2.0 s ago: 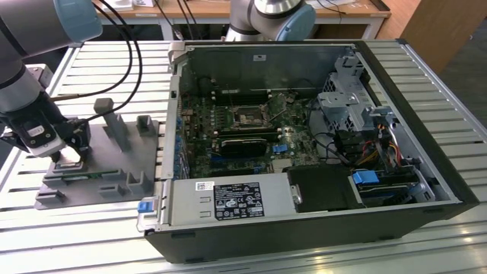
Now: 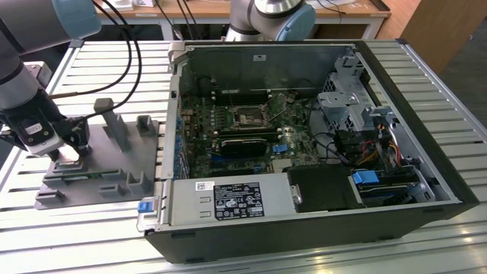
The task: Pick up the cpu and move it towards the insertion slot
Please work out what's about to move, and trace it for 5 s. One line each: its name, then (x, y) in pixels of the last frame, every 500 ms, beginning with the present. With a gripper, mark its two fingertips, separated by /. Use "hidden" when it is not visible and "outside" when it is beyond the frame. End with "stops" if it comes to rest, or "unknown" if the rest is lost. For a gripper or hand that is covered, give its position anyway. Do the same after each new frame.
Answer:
silver square CPU: (68, 155) (68, 154) (67, 153) (66, 152) (65, 151) (64, 150) (63, 148) stops

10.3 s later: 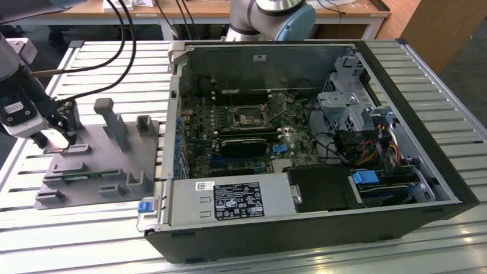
silver square CPU: (55, 139) (54, 138) (53, 137) (52, 137) (51, 136) (50, 134) (49, 133) (48, 132) (47, 130) stops
gripper: (74, 148)/(49, 151) (73, 147)/(48, 149) (72, 146)/(47, 149) (72, 145)/(46, 148) (71, 144)/(45, 147) (70, 143)/(44, 146) (69, 142)/(43, 144) (67, 140)/(41, 143) (66, 139)/(40, 142) stops

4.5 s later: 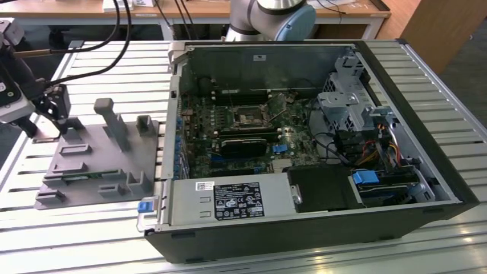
silver square CPU: (46, 129) (44, 127) (43, 126) (42, 124) (41, 123) (38, 121) (36, 118) (32, 115) (28, 111) (23, 105) (17, 98)
gripper: (65, 138)/(39, 140) (64, 136)/(37, 139) (63, 135)/(36, 137) (61, 133)/(34, 136) (60, 131)/(33, 134) (58, 129)/(31, 132) (56, 127)/(28, 130) (54, 123)/(25, 126) (50, 119)/(21, 122) (45, 113)/(14, 115) (40, 107)/(9, 110)

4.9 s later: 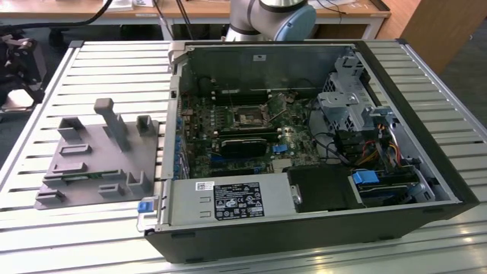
silver square CPU: (18, 100) (13, 94) (9, 89) (5, 83) (4, 79) (3, 75) (2, 72) (6, 72) (11, 72) (15, 72) (19, 72)
gripper: (41, 108)/(10, 111) (37, 103)/(5, 106) (32, 98)/outside (28, 92)/outside (23, 87)/outside (20, 83)/outside (26, 82)/outside (30, 82)/outside (35, 82)/(1, 84) (40, 82)/(6, 84) (43, 82)/(9, 84)

